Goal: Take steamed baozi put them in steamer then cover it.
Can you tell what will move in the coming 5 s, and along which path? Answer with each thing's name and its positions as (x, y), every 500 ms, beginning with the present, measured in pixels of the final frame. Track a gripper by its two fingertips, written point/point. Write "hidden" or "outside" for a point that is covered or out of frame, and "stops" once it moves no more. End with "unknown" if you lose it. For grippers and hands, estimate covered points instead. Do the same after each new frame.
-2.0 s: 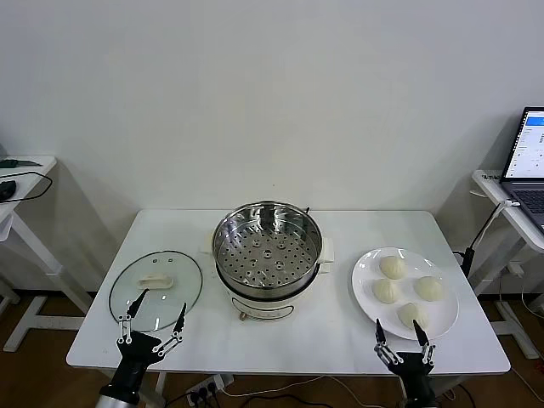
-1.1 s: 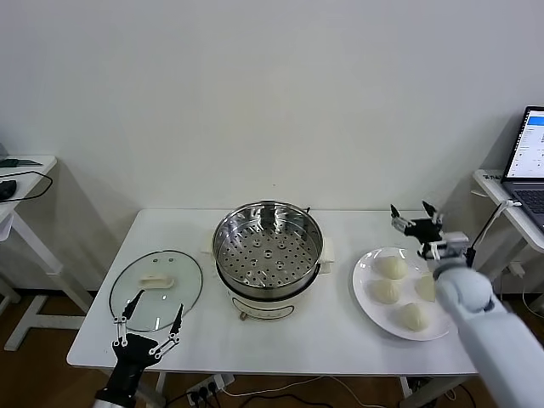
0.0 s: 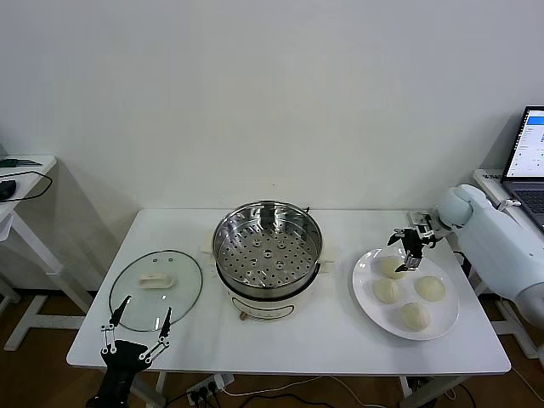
white baozi: (393, 267) (393, 267) (393, 267) (393, 267) (372, 228) (320, 194) (280, 211) (270, 225) (266, 231) stops
robot's left gripper: (127, 296)/(170, 308) (129, 300)/(172, 311) (129, 300)/(172, 311) (127, 299)/(170, 309) (130, 295)/(173, 306) (129, 294)/(173, 304) (125, 292)/(170, 302) (120, 291)/(165, 301) stops
robot's right gripper: (392, 246)/(400, 273) (393, 251)/(403, 276) (393, 254)/(403, 278) (394, 254)/(403, 275) (362, 210)/(376, 231) (300, 187)/(324, 201) (268, 211)/(294, 216) (260, 224)/(285, 227) (256, 228)/(284, 231) (276, 207)/(305, 218) (359, 218)/(377, 244)

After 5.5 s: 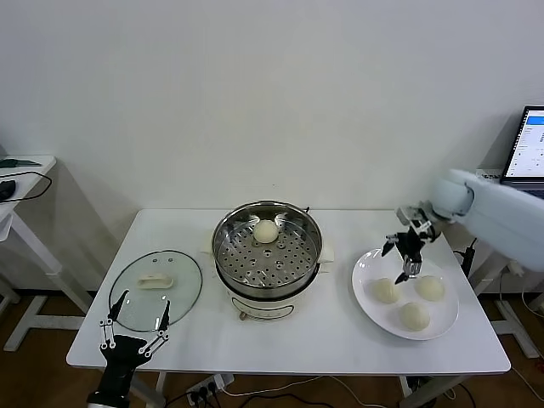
white baozi: (386, 291) (386, 291) (385, 288) (382, 280) (351, 243) (286, 230) (251, 245) (241, 256) stops
robot's left gripper: (125, 291)/(169, 301) (117, 289)/(162, 299) (109, 285)/(155, 294) (105, 283)/(152, 292) (111, 282)/(157, 291) (117, 280)/(162, 291) (116, 281)/(161, 292) (112, 281)/(158, 290) (113, 279)/(159, 289) (121, 282)/(166, 292) (123, 287)/(168, 298)
robot's right gripper: (388, 261)/(399, 289) (388, 275)/(396, 302) (387, 278)/(393, 304) (382, 271)/(388, 292) (336, 216)/(346, 238) (271, 219)/(284, 240) (244, 239)/(255, 260) (236, 244)/(249, 269) (260, 225)/(275, 252) (360, 223)/(377, 251) (408, 270)/(425, 299)

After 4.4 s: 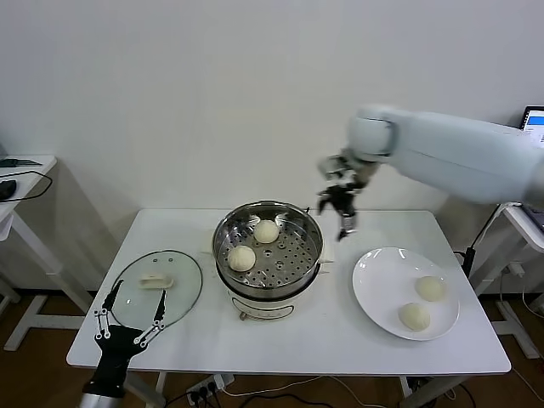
white baozi: (414, 316) (414, 316) (414, 316) (414, 316) (414, 316) (410, 310) (385, 261) (309, 221) (276, 252) (276, 260) (275, 269)
robot's left gripper: (119, 280)/(164, 291) (124, 286)/(168, 297) (124, 290)/(169, 301) (123, 294)/(168, 304) (120, 294)/(165, 303) (116, 292)/(161, 302) (116, 289)/(161, 299) (114, 292)/(160, 301) (109, 289)/(156, 298) (107, 289)/(155, 297) (104, 287)/(152, 295)
robot's right gripper: (340, 217)/(357, 244) (404, 262)/(422, 290) (408, 290)/(423, 319) (411, 298)/(425, 328) (410, 303)/(422, 331) (406, 301)/(418, 327) (370, 244)/(385, 266) (291, 221)/(318, 233) (264, 257)/(294, 257) (267, 274)/(296, 270) (264, 281)/(297, 274)

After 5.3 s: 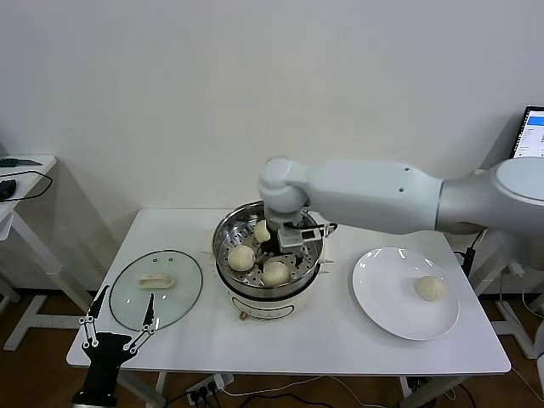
white baozi: (430, 288) (430, 288) (430, 288) (430, 288) (429, 286) (428, 284) (428, 281) (376, 238) (325, 216) (297, 227) (294, 240)
robot's right gripper: (266, 267)/(301, 264) (319, 208)/(348, 228) (415, 233)/(431, 262) (438, 268)/(449, 297) (434, 274)/(442, 302) (430, 278)/(437, 303) (425, 270)/(433, 292) (375, 219)/(385, 241) (315, 204)/(325, 226) (294, 220)/(305, 241) (292, 234)/(303, 254)

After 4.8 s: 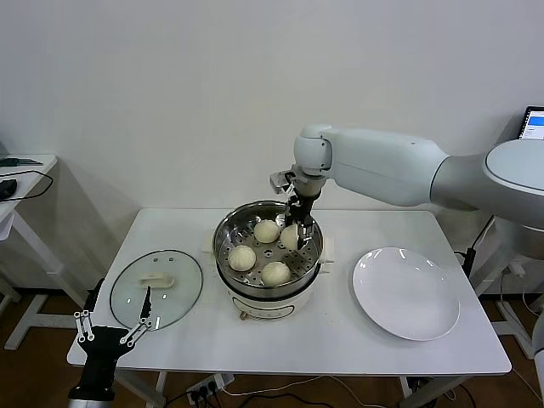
white baozi: (292, 237) (295, 245) (297, 249) stops
robot's left gripper: (100, 279)/(149, 287) (99, 280)/(149, 287) (95, 277)/(145, 284) (95, 274)/(145, 281) (95, 258)/(145, 267) (98, 248)/(145, 259) (121, 265)/(152, 280) (137, 279)/(155, 296) (144, 271)/(156, 289) (146, 264)/(156, 281) (145, 258)/(156, 276)
robot's right gripper: (292, 229)/(303, 249) (293, 238)/(305, 257) (293, 236)/(307, 260) (283, 222)/(298, 249) (268, 156)/(261, 191) (363, 151)/(332, 169) (407, 226)/(374, 229) (417, 255)/(383, 254) (416, 262)/(382, 261) (418, 266)/(384, 264) (415, 268)/(382, 266)

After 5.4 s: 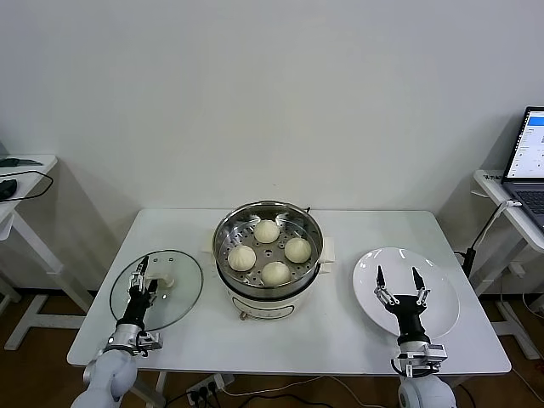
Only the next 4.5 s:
glass lid with cream handle: (156, 291) (156, 291) (155, 290) (134, 273) (145, 227) (217, 229) (258, 233) (269, 239) (270, 243) (268, 244)
robot's left gripper: (147, 256)/(157, 273) (153, 262)/(158, 271) (155, 266)/(156, 269) (132, 248)/(134, 250) (131, 198)/(134, 201) (209, 190)/(212, 193) (256, 198)/(257, 202) (268, 202)/(268, 206) (272, 208)/(273, 212) (271, 211)/(271, 215)

